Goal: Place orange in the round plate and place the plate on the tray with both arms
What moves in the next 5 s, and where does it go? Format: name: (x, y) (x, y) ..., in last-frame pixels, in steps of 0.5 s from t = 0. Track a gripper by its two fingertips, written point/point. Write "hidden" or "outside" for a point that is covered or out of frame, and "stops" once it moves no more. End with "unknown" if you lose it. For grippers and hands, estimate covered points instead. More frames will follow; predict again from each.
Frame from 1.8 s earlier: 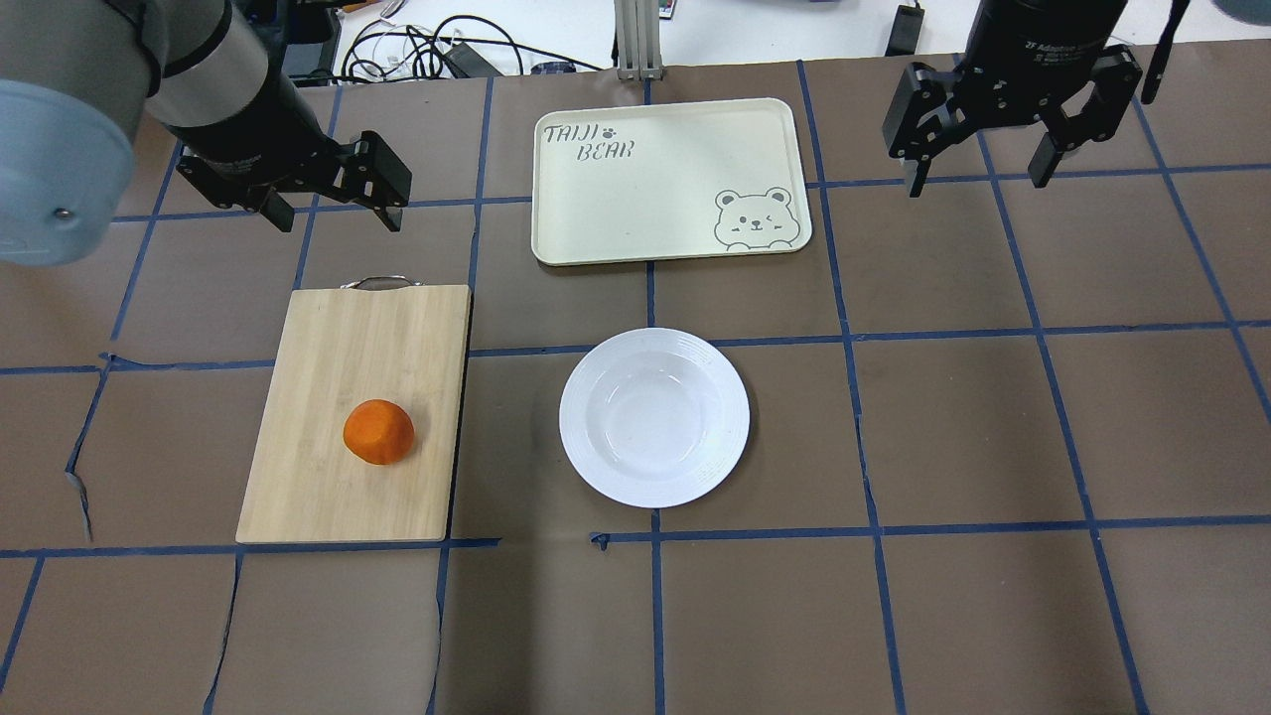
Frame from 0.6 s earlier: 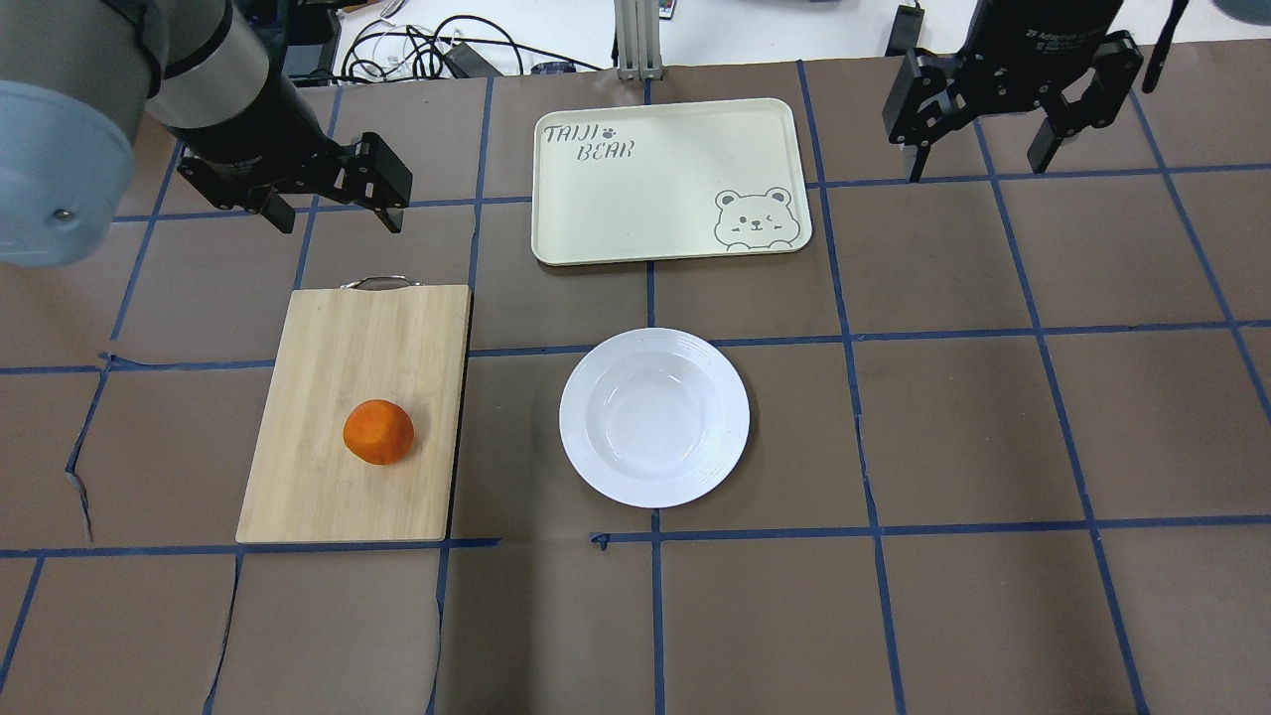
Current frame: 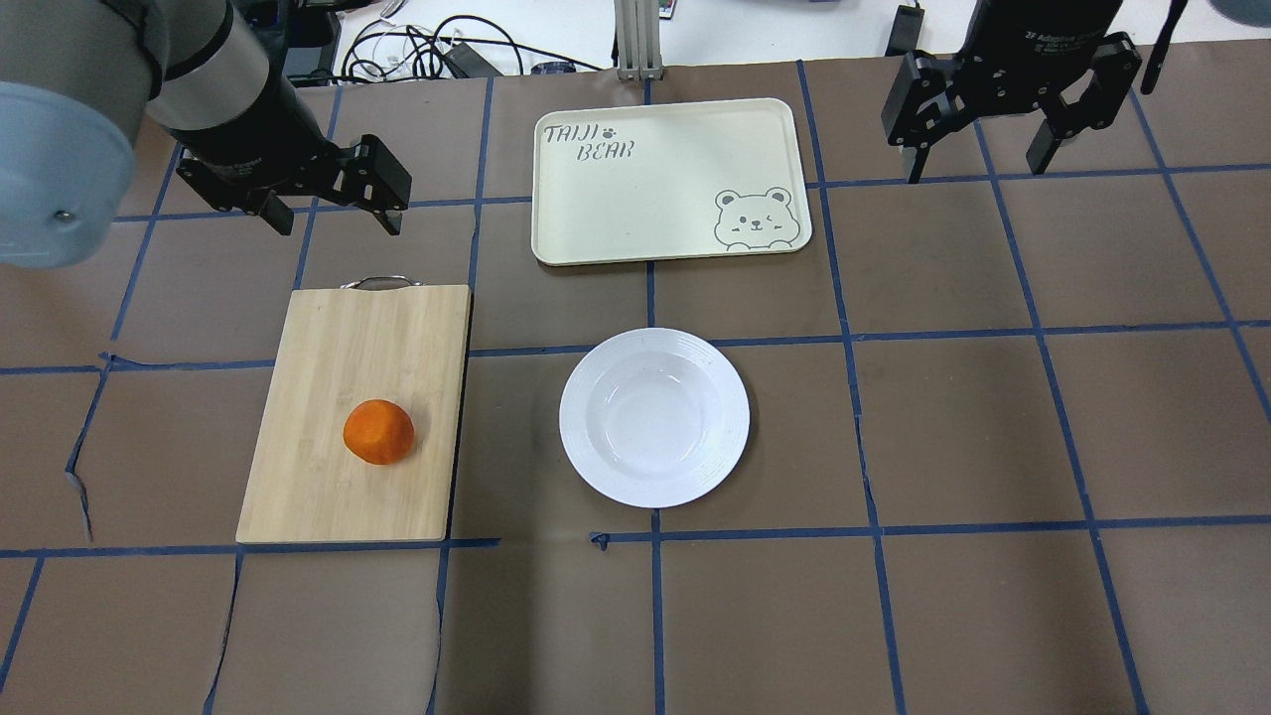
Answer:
orange: (377, 431) (377, 431) (377, 431) (377, 431) (377, 431) (377, 432) (381, 422) (413, 398) (502, 393) (592, 407) (636, 425)
robot's left gripper: (286, 225)/(387, 225) (285, 227)/(387, 227) (300, 285)/(398, 286) (328, 410)/(412, 407) (322, 442)/(402, 437) (337, 433)/(413, 428) (354, 422)/(410, 418) (383, 393)/(439, 386) (503, 391)/(559, 379) (601, 420)/(655, 408) (604, 411)/(673, 396)
robot's right gripper: (912, 176)/(1026, 169) (899, 176)/(1010, 172) (906, 190)/(1017, 186) (906, 195)/(1017, 191) (911, 182)/(1025, 179) (912, 186)/(1024, 183) (908, 196)/(1019, 193) (909, 197)/(1020, 194) (915, 195)/(1025, 193) (924, 189)/(1033, 188) (931, 187)/(1040, 187)

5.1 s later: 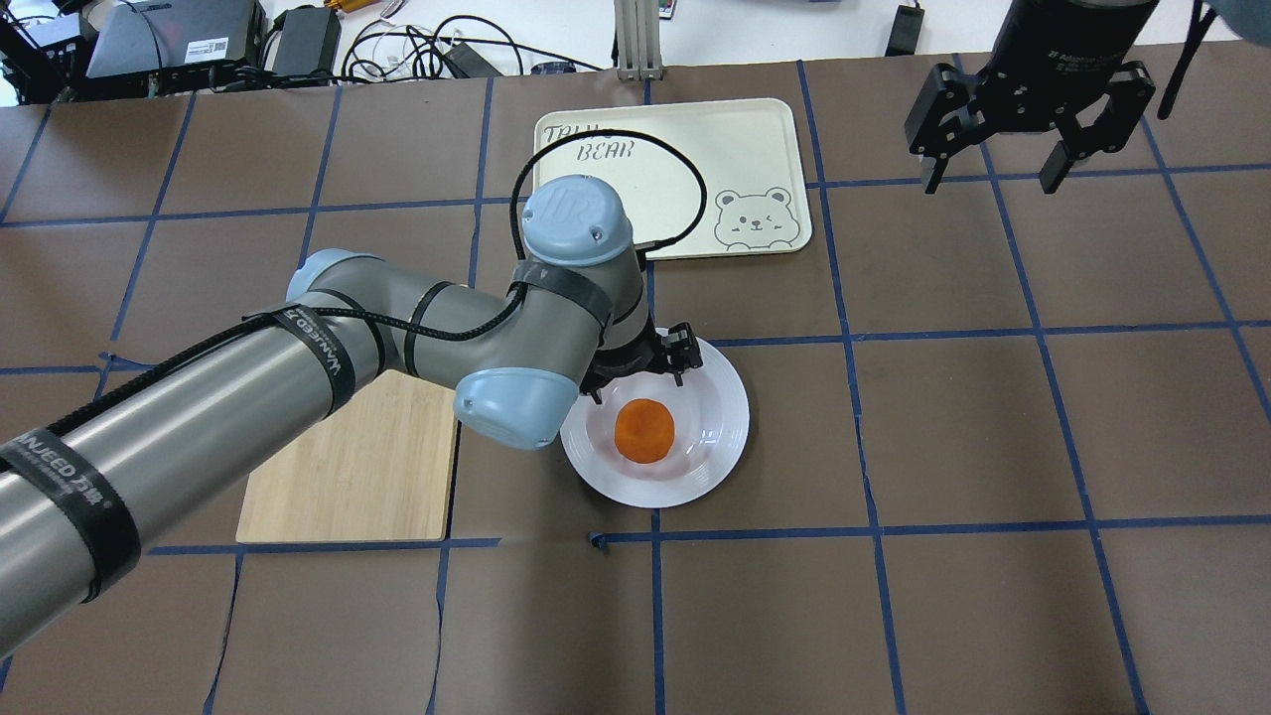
robot's left gripper: (599, 396)/(673, 380) (515, 309)/(601, 298) (449, 260)/(555, 248) (342, 238)/(453, 233) (249, 212)/(359, 207) (259, 214)/(366, 208) (284, 215)/(391, 213) stops
robot's right gripper: (931, 187)/(1040, 188) (922, 191)/(1029, 193) (898, 221)/(994, 225) (836, 272)/(912, 284) (774, 327)/(833, 342) (738, 339)/(788, 355) (713, 359)/(760, 371) (693, 385)/(734, 391) (693, 394)/(729, 399) (703, 398)/(712, 399) (705, 390)/(709, 391)

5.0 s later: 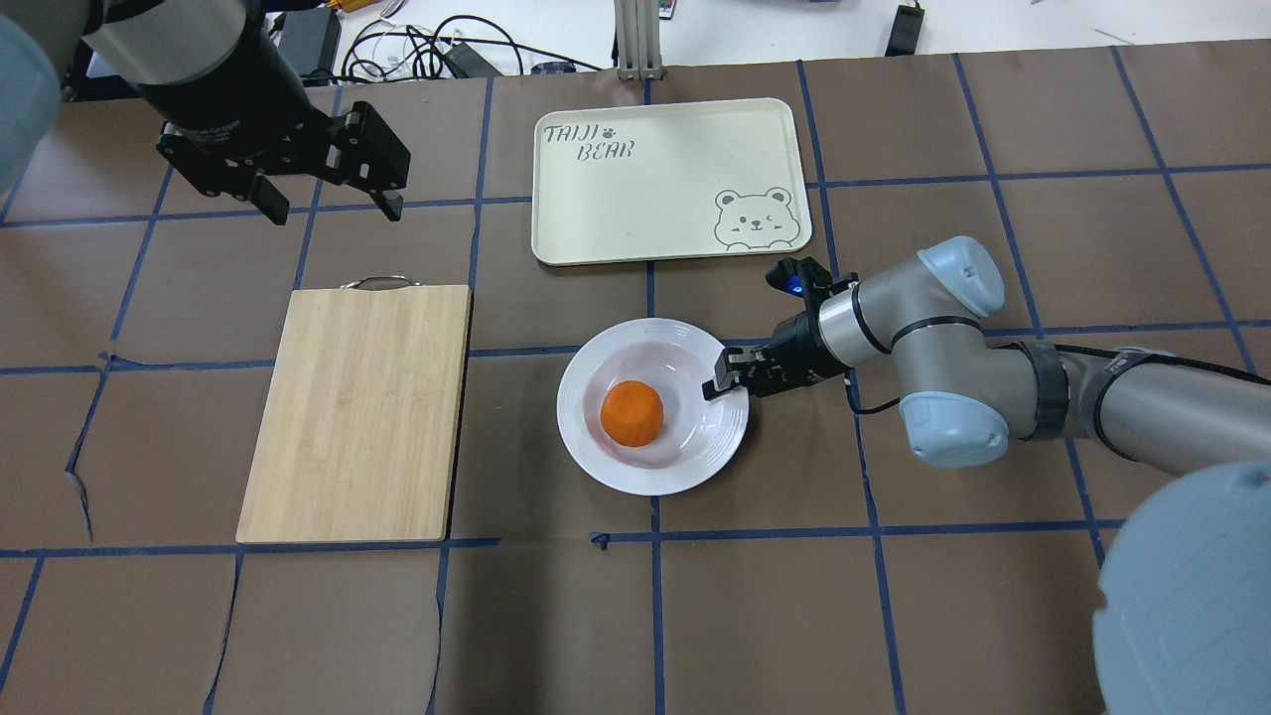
orange: (632, 413) (633, 339) (635, 254) (637, 168) (638, 161) (632, 152) (636, 141) stops
white round plate: (651, 405) (653, 333) (655, 250) (657, 166) stops
robot's right gripper: (705, 392)/(709, 393) (708, 329)/(713, 330) (711, 206)/(716, 209) (708, 166)/(711, 168) (707, 155)/(711, 158) (704, 153)/(715, 160) (725, 108)/(771, 127) (806, 87)/(880, 102) (875, 119)/(972, 126) (911, 158)/(1016, 160) (889, 165)/(994, 170)

